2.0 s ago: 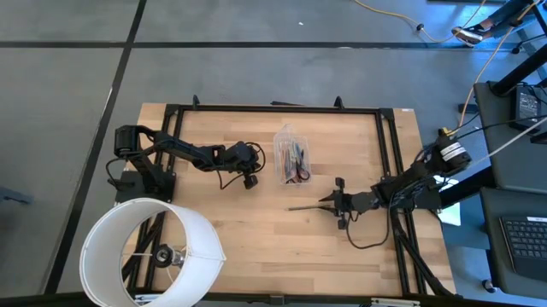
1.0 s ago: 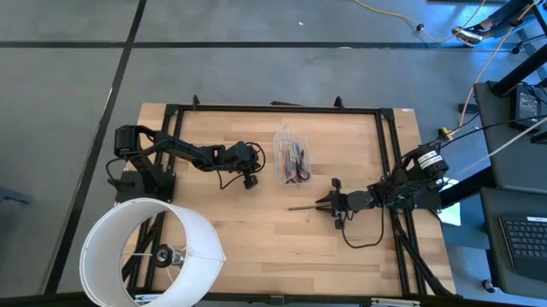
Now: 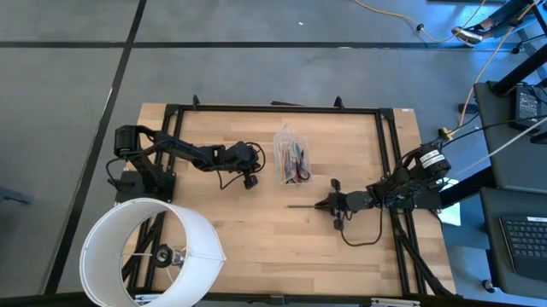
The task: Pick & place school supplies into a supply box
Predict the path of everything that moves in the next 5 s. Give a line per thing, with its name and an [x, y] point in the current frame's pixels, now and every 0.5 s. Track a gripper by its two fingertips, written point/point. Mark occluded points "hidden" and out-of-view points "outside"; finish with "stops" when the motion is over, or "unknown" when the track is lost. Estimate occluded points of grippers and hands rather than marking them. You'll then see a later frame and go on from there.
dark pen: [306, 206] [306, 205] [306, 205] [305, 206] [305, 207] [305, 207] [305, 205] [305, 205] [306, 203] [306, 201] [309, 185]
robot's right gripper: [317, 209]/[317, 206] [317, 208]/[317, 206] [315, 208]/[315, 207] [316, 209]/[316, 208] [317, 208]/[317, 206] [317, 207]/[317, 206] [315, 206]/[315, 204] [315, 206]/[315, 204] [313, 206]/[313, 204] [315, 203]/[315, 202] [318, 190]/[318, 189]

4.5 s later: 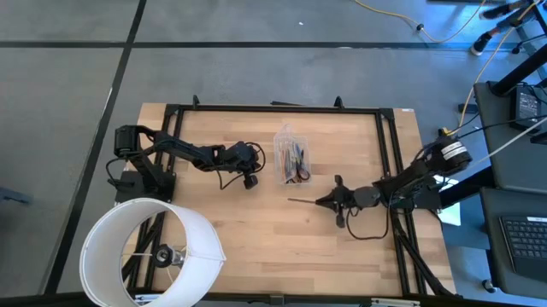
dark pen: [306, 201] [309, 185] [311, 169] [304, 162] [296, 161] [292, 161] stops
robot's left gripper: [260, 166]/[260, 167] [260, 166]/[260, 167] [260, 166]/[260, 166] [260, 166]/[260, 167] [260, 166]/[260, 167] [261, 166]/[261, 166] [262, 167]/[262, 167] [264, 166]/[264, 166] [268, 171]/[268, 171] [267, 170]/[267, 170] [271, 160]/[271, 160]
robot's right gripper: [315, 203]/[315, 202] [318, 190]/[318, 189] [316, 171]/[317, 170] [307, 162]/[308, 161] [299, 162]/[301, 161] [294, 161]/[296, 161] [297, 160]/[298, 159] [294, 161]/[295, 160] [292, 160]/[296, 159] [301, 158]/[305, 156] [310, 176]/[313, 173]

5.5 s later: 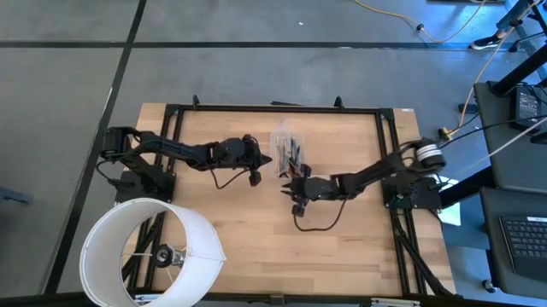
robot's right gripper: [282, 190]/[283, 186] [278, 183]/[279, 179] [276, 184]/[277, 180] [277, 182]/[278, 178] [279, 173]/[281, 170] [279, 170]/[281, 166] [278, 165]/[280, 161] [278, 167]/[279, 163] [284, 167]/[285, 163] [290, 163]/[291, 159] [305, 163]/[306, 159]

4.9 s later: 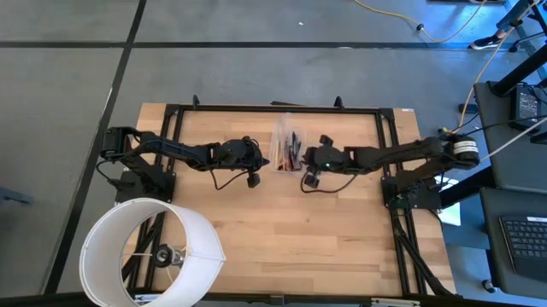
dark pen: [291, 154] [291, 155] [291, 155] [291, 155] [291, 155] [291, 155] [291, 155] [291, 156] [296, 161] [299, 167] [300, 170]
clear plastic supply box: [288, 148] [289, 148] [289, 148] [289, 148] [290, 149] [291, 150] [291, 150] [291, 151] [296, 156] [298, 162] [300, 165]
robot's left gripper: [269, 162]/[269, 162] [274, 155]/[274, 155] [277, 143]/[277, 147] [274, 135]/[276, 144] [287, 138]/[288, 146] [288, 143]/[290, 150] [287, 148]/[290, 153] [287, 150]/[290, 154] [291, 157]/[293, 161] [292, 163]/[295, 167] [293, 167]/[295, 171]
robot's right gripper: [301, 161]/[302, 157] [314, 177]/[315, 173] [316, 178]/[318, 174] [317, 178]/[318, 174] [317, 179]/[318, 175] [318, 179]/[319, 175] [317, 179]/[319, 175] [317, 179]/[319, 175] [318, 180]/[319, 176] [319, 163]/[321, 159] [314, 153]/[316, 150]

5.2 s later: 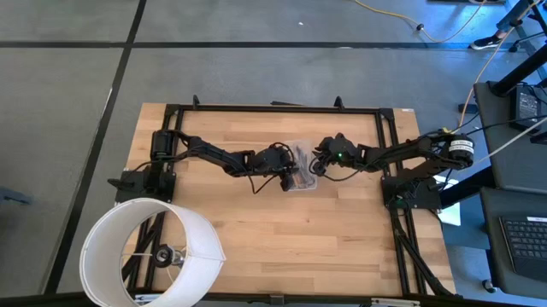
dark pen: [301, 170] [299, 170] [299, 171] [298, 171] [298, 173] [295, 175] [291, 177] stops
clear plastic supply box: [300, 165] [298, 166] [297, 166] [297, 167] [297, 168] [293, 170] [290, 173] stops
robot's left gripper: [293, 168]/[295, 172] [291, 168]/[293, 173] [290, 169]/[292, 173] [291, 168]/[292, 172] [291, 170]/[293, 173] [292, 175]/[293, 178] [287, 172]/[288, 175] [283, 158]/[284, 162] [288, 158]/[289, 161] [282, 152]/[283, 155] [265, 151]/[266, 155]
robot's right gripper: [312, 152]/[314, 149] [311, 157]/[314, 155] [312, 166]/[314, 163] [310, 175]/[313, 172] [311, 175]/[313, 172] [311, 171]/[314, 168] [311, 170]/[313, 167] [316, 175]/[318, 171] [312, 188]/[313, 185] [305, 189]/[306, 185] [302, 188]/[303, 184]

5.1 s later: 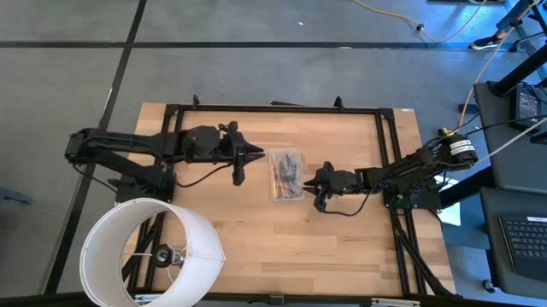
robot's left gripper: [263, 150]/[263, 154] [248, 148]/[249, 152] [235, 149]/[235, 152] [228, 159]/[228, 162] [223, 164]/[224, 167] stops
robot's right gripper: [302, 188]/[303, 185] [305, 190]/[307, 186] [299, 191]/[300, 187] [308, 188]/[309, 184] [322, 192]/[322, 188] [340, 190]/[339, 186] [346, 191]/[344, 186] stops

